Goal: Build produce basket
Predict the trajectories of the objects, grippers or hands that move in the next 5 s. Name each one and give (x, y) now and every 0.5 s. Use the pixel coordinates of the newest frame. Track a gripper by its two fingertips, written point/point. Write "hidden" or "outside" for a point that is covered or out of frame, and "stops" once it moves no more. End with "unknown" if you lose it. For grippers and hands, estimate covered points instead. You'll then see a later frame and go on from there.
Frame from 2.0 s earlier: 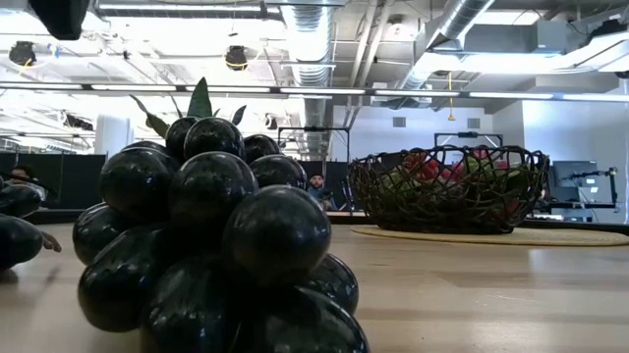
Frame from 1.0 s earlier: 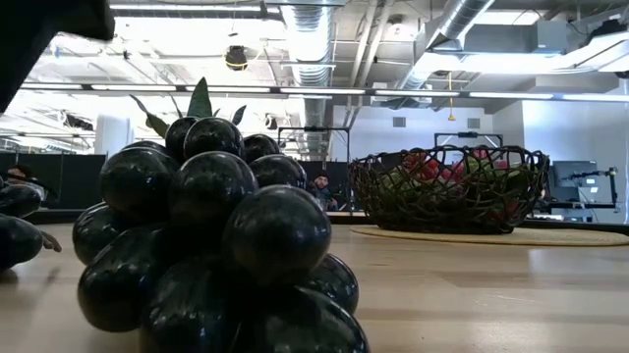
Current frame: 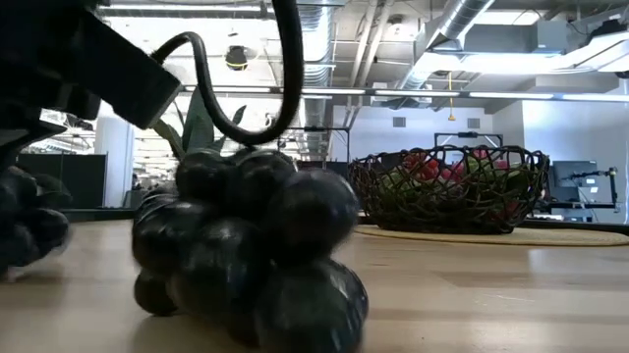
black grape bunch: (14, 218) (106, 98) (258, 14) (354, 20) (385, 66) (399, 105) (410, 137) (413, 172) stops
black grape bunch: (253, 245) (270, 245) stops
robot's left gripper: outside (85, 130)/(85, 130) outside (367, 18)/(367, 18) (381, 61)/(381, 61) (408, 100)/(408, 100) (404, 113)/(411, 109) (379, 72)/(391, 58) outside outside outside

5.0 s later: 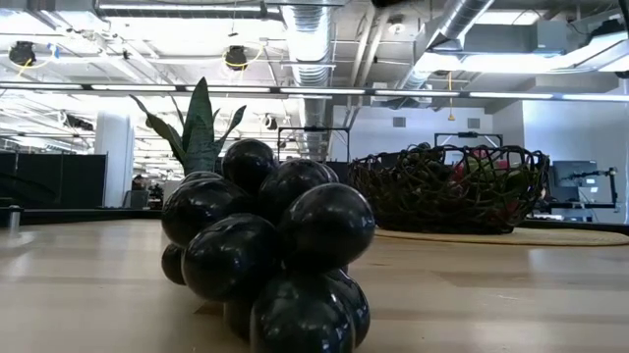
black grape bunch: (268, 245) (260, 246) (237, 249) (285, 222) (333, 87) hidden (474, 85) (475, 108) (476, 146) (477, 169) (477, 169)
robot's left gripper: outside outside outside outside outside outside outside outside outside outside (218, 17)/(231, 9)
robot's right gripper: outside (269, 60)/(353, 126) (194, 157)/(285, 209) (217, 203)/(272, 232) (291, 51)/(293, 53) outside (450, 17)/(450, 17) (458, 122)/(458, 122) (471, 143)/(474, 144) (454, 119)/(465, 125) (422, 11)/(430, 31)

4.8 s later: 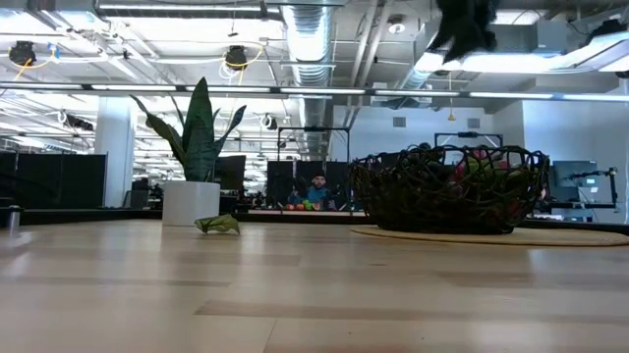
green grape leaf: (218, 225) (218, 225) (218, 225) (218, 225) (218, 225) (218, 225) (218, 225) (218, 225) (218, 225) (230, 226) (237, 226)
robot's left gripper: outside (237, 93)/(244, 92) (244, 116)/(248, 122) (222, 159)/(223, 171) (224, 179)/(221, 184) (219, 198)/(229, 193) (222, 195)/(234, 193) (207, 192)/(216, 194) (209, 210)/(215, 217) (217, 217)/(222, 230) (216, 230)/(216, 231)
robot's right gripper: (432, 56)/(442, 70) outside/(423, 1) outside outside outside/(414, 5) outside outside outside stops

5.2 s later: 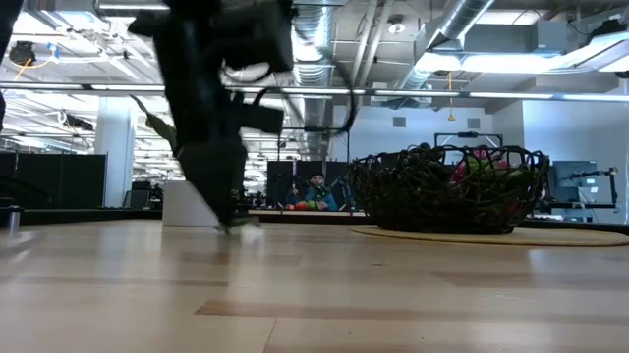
green grape leaf: (240, 226) (341, 105) (384, 55) hidden hidden hidden hidden hidden hidden hidden hidden
robot's left gripper: (225, 222)/(225, 222) (326, 85)/(326, 85) (381, 46)/(381, 46) (407, 90)/(407, 90) outside outside outside outside stops
robot's right gripper: outside outside outside outside outside outside (526, 57)/(526, 57) (544, 126)/(544, 126) outside (524, 74)/(524, 74) (545, 92)/(545, 92)

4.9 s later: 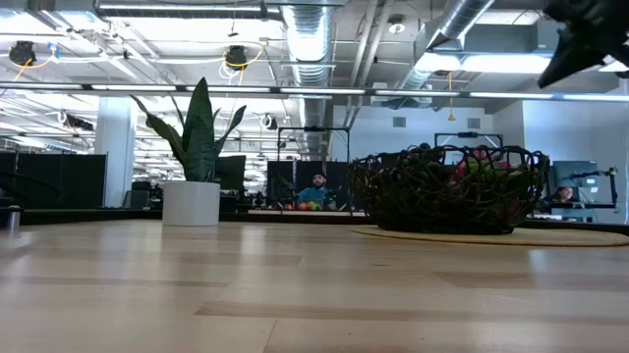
black grape bunch: (413, 172) (413, 172) (413, 172) (413, 172) (413, 170) (413, 166) (419, 165) (440, 165) (464, 165) stops
dark woven basket: (448, 190) (448, 190) (448, 190) (448, 190) (449, 190) (448, 188) (448, 187) (454, 188) (462, 188) stops
round tan placemat: (491, 235) (491, 235) (491, 235) (491, 235) (492, 236) (494, 238) (494, 238) (500, 237) (507, 236) stops
robot's right gripper: (535, 82)/(535, 82) (572, 133)/(572, 133) (541, 160)/(541, 160) (441, 129)/(441, 129) (425, 175)/(425, 175) (432, 144)/(432, 144) (452, 148)/(452, 148) (522, 175)/(522, 175) (493, 133)/(493, 133) (481, 62)/(481, 62) (606, 112)/(606, 112)

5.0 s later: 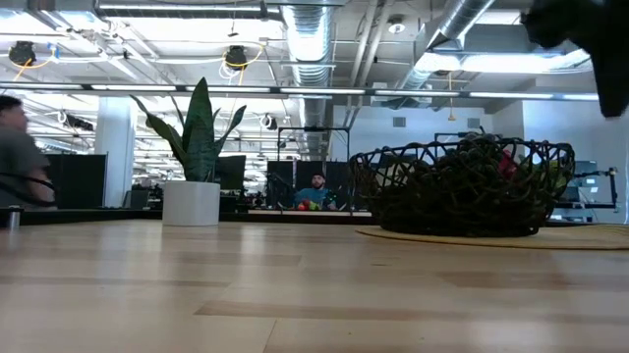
black grape bunch: (464, 165) (464, 165) (464, 165) (434, 169) (425, 167) stops
dark woven basket: (462, 188) (462, 188) (462, 188) (442, 188) (449, 188) stops
robot's left gripper: outside outside outside outside outside outside outside outside outside (129, 6)/(129, 6) (208, 2)/(208, 2)
robot's right gripper: (606, 112)/(606, 112) (627, 164)/(627, 164) (616, 225)/(616, 225) (538, 241)/(538, 241) (433, 163)/(433, 163) (428, 87)/(428, 87) (453, 45)/(453, 45) outside outside outside outside

